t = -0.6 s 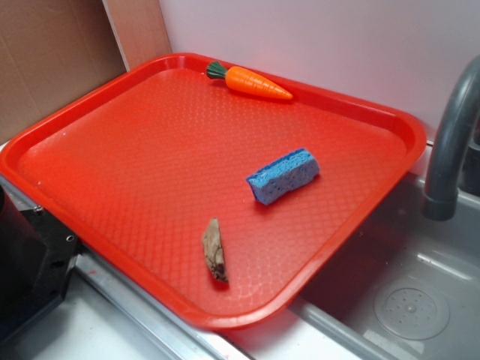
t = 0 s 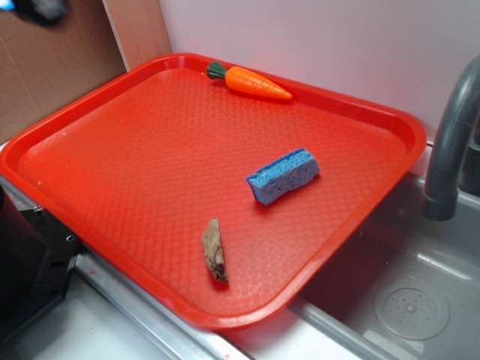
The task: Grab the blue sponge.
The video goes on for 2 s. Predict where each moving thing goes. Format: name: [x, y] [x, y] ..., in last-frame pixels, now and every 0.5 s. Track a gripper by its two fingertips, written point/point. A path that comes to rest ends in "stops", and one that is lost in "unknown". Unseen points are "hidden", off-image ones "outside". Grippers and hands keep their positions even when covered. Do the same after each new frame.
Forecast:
blue sponge: [283, 176] [283, 176] [283, 176] [241, 138] [200, 100]
robot's right gripper: [36, 29]/[75, 47] [193, 152]/[249, 171] [249, 166]/[306, 188] [269, 194]/[309, 211] [221, 156]/[241, 168]

